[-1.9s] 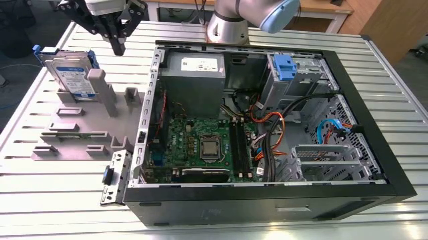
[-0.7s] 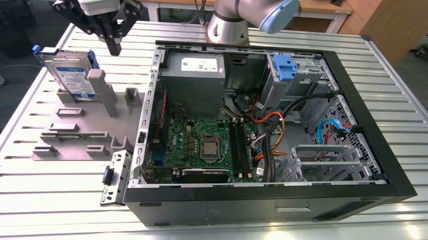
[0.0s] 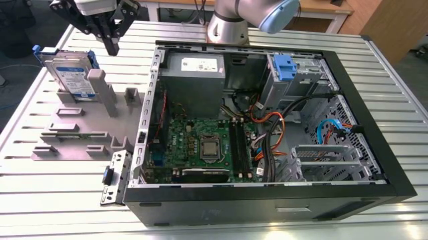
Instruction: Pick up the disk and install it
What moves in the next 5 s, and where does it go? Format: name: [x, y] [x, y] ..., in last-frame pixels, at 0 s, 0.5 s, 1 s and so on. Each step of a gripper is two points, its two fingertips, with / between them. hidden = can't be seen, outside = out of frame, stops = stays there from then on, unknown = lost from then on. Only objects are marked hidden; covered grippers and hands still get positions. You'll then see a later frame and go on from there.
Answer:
black robot gripper: [112, 55]/[115, 55] [110, 55]/[114, 55] [109, 55]/[112, 55] [108, 55]/[111, 55] [106, 55]/[109, 55] [105, 55]/[108, 55] [103, 55]/[107, 55] [102, 55]/[105, 55] [100, 55]/[104, 55] stops

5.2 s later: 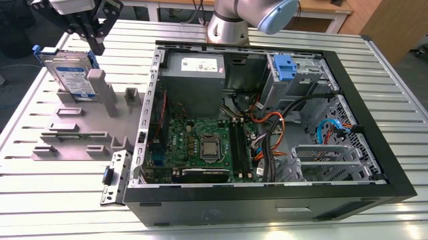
black robot gripper: [97, 55]/[100, 55] [96, 55]/[99, 55] [94, 55]/[97, 55] [93, 55]/[96, 55] [91, 55]/[95, 54] [90, 55]/[93, 54] [88, 55]/[92, 54] [87, 55]/[90, 54] [85, 55]/[89, 54] stops

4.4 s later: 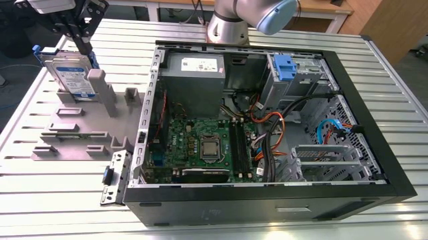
black robot gripper: [84, 55]/[88, 54] [83, 55]/[86, 54] [81, 55]/[85, 54] [80, 55]/[83, 54] [78, 55]/[82, 54] [77, 55]/[80, 54] [76, 55]/[79, 54] [74, 55]/[78, 54] [73, 55]/[76, 54] stops

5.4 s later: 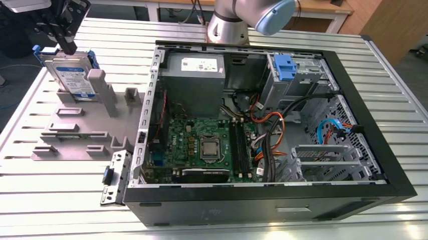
black robot gripper: [69, 55]/[72, 54] [62, 54]/[66, 53] [61, 54]/[64, 53] stops

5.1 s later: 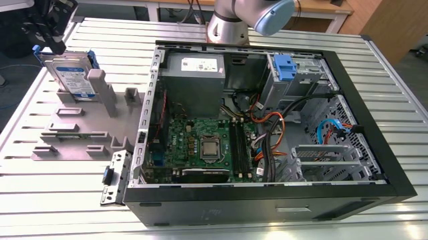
black robot gripper: [58, 54]/[62, 53] [58, 53]/[61, 52] [57, 52]/[60, 51] [55, 51]/[59, 50] [54, 50]/[57, 49] [51, 50]/[55, 49] [48, 49]/[51, 48] [47, 49]/[51, 48] [47, 49]/[50, 48] [48, 48]/[52, 47] [50, 46]/[53, 45]

